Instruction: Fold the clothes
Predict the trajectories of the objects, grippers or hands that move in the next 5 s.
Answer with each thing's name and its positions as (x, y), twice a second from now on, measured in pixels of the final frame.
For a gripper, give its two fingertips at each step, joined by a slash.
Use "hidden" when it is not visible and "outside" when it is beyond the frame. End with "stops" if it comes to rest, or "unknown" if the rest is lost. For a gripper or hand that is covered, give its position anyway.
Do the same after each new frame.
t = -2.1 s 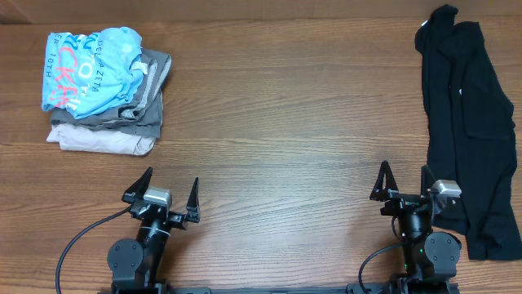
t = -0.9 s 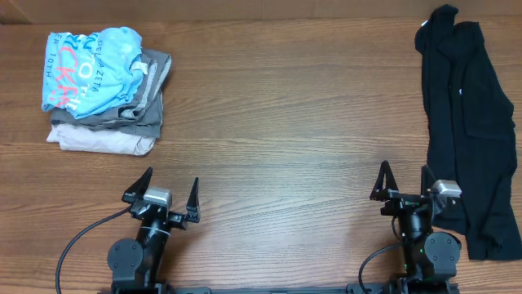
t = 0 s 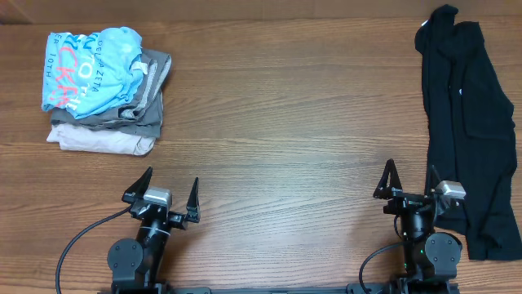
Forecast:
robot's left gripper: (152, 169)/(196, 178) (151, 163)/(196, 174) (152, 157)/(197, 168) (146, 98)/(192, 110) (150, 85)/(192, 93) (156, 88)/(196, 95) (191, 94)/(229, 105) (204, 95)/(240, 107) (202, 91)/(239, 104) (200, 89)/(238, 101) (189, 61)/(233, 73)
robot's right gripper: (390, 161)/(430, 167) (395, 158)/(435, 163) (398, 157)/(441, 161) (403, 115)/(449, 122) (383, 73)/(427, 84) (446, 58)/(478, 83) (494, 100)/(506, 129) (492, 116)/(502, 140) (497, 128)/(501, 137) (506, 118)/(506, 118) (485, 79)/(485, 79)

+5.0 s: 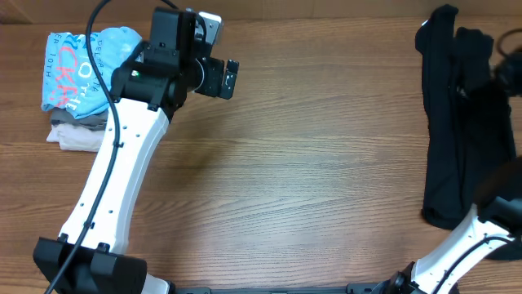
black T-shirt with white logo: (474, 120) (422, 108) (333, 119) (331, 120) (330, 121) (329, 121) (326, 120) (321, 119) stops
plain black garment: (468, 144) (447, 144) (378, 145) (378, 145) (378, 145) (378, 145) (378, 145) (378, 145) (378, 145) (383, 144) (412, 139)
robot's left gripper: (189, 61)/(233, 73) (132, 59)/(179, 60) (82, 72)/(130, 63) (102, 70)/(146, 63) (183, 88)/(216, 89) (196, 91)/(228, 94) (196, 87)/(229, 91) (181, 85)/(214, 86) stops
robot's right gripper: (485, 79)/(485, 79) (340, 58)/(340, 58) (233, 88)/(257, 88) (335, 57)/(367, 69) (424, 68)/(446, 86) (414, 88)/(426, 97) (407, 87)/(407, 87) (293, 88)/(293, 88) (346, 56)/(375, 65) (363, 72)/(389, 79) (378, 83)/(379, 83)

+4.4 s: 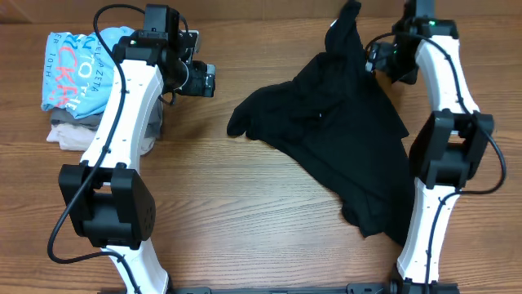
black T-shirt with white logo: (318, 123) (320, 123) (321, 123) (322, 123) (322, 123) (322, 123) (318, 118) (297, 98) (292, 96) (295, 111) (296, 116)
plain black garment: (378, 145) (406, 140) (435, 136) (441, 131) (443, 130) (443, 130) (442, 130) (437, 129) (436, 128) (436, 128) (440, 129)
robot's left gripper: (181, 86)/(214, 87) (181, 86)/(214, 87) (181, 86)/(214, 87) (181, 86)/(214, 87) (182, 97)/(215, 97) (171, 93)/(203, 91) (167, 91)/(199, 88) (161, 91)/(193, 87) stops
robot's right gripper: (367, 68)/(394, 76) (368, 81)/(369, 81) (482, 81)/(483, 82) (483, 70)/(509, 102) (362, 57)/(395, 73) (332, 93)/(352, 100) (313, 49)/(314, 49) (277, 6)/(277, 6) (290, 10)/(290, 10) (276, 79)/(289, 80) (369, 86)/(406, 103)

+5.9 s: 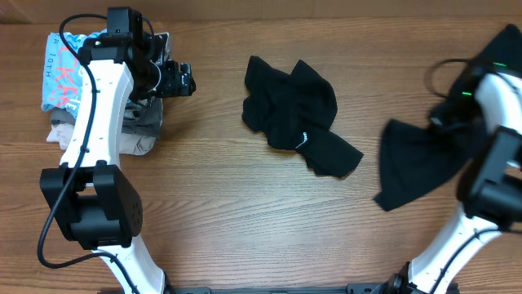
black T-shirt with white logo: (298, 117) (298, 117) (298, 117) (298, 117) (299, 118) (318, 98) (323, 98) (275, 122) (268, 127) stops
plain black garment: (451, 131) (480, 143) (491, 147) stops
robot's left gripper: (162, 92)/(195, 88) (165, 86)/(198, 83) (202, 80)/(233, 86) (182, 78)/(215, 82) (157, 83)/(191, 82) (156, 73)/(190, 71) (148, 56)/(185, 57) (109, 62)/(148, 57) (146, 61)/(185, 63) (191, 87)/(225, 98) (206, 120)/(235, 135)
robot's right gripper: (435, 138)/(435, 138) (483, 138)/(498, 168) (392, 100)/(420, 118) (293, 90)/(316, 98) (300, 117)/(300, 117) (337, 35)/(337, 36) (328, 37)/(328, 37) (213, 86)/(234, 83) (336, 73)/(366, 82) (338, 102)/(365, 110) (335, 115)/(361, 121)

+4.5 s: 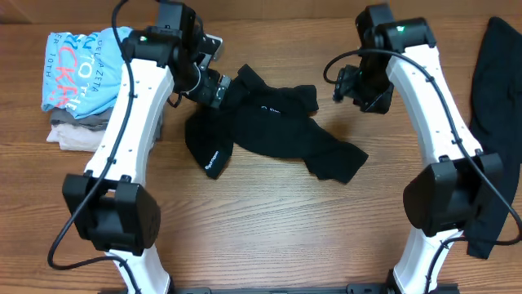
black T-shirt with white logo: (270, 127) (270, 127) (270, 127) (272, 125) (273, 111) (267, 100) (263, 100) (259, 102) (259, 102) (261, 104) (287, 90)
robot's left gripper: (191, 87)/(225, 98) (206, 120)/(235, 135) (207, 153)/(233, 162) (214, 150)/(214, 150) (205, 31)/(205, 31) outside outside outside (202, 1)/(207, 2) (199, 2)/(202, 2) outside
robot's right gripper: (338, 102)/(365, 110) (335, 115)/(361, 121) (335, 105)/(361, 111) (334, 109)/(358, 115) (333, 99)/(357, 104) (315, 111)/(340, 110) (311, 154)/(335, 153) (297, 155)/(322, 150) (321, 149)/(342, 148) (338, 144)/(338, 144) (396, 92)/(396, 92)

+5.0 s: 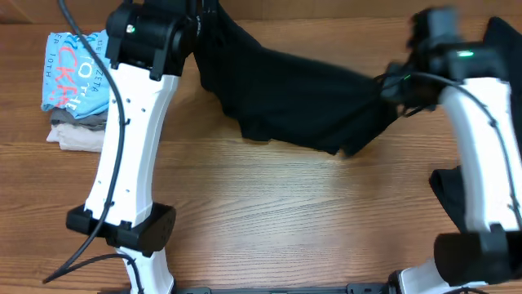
black T-shirt with white logo: (287, 90) (295, 116) (303, 143) (300, 129) (302, 118) (299, 113) (295, 132) (294, 140) stops
robot's left gripper: outside outside outside (181, 18)/(181, 18) (208, 3)/(208, 3) outside (207, 57)/(207, 57) (208, 85)/(208, 85) (202, 118)/(224, 123) (189, 107)/(226, 112) (186, 92)/(203, 92)
robot's right gripper: (396, 92)/(396, 92) (513, 48)/(513, 48) outside (433, 84)/(433, 84) (408, 52)/(408, 52) (402, 57)/(402, 57) (406, 95)/(406, 95) (415, 104)/(417, 105) (403, 105)/(428, 116) (393, 102)/(421, 115) (393, 99)/(420, 112)

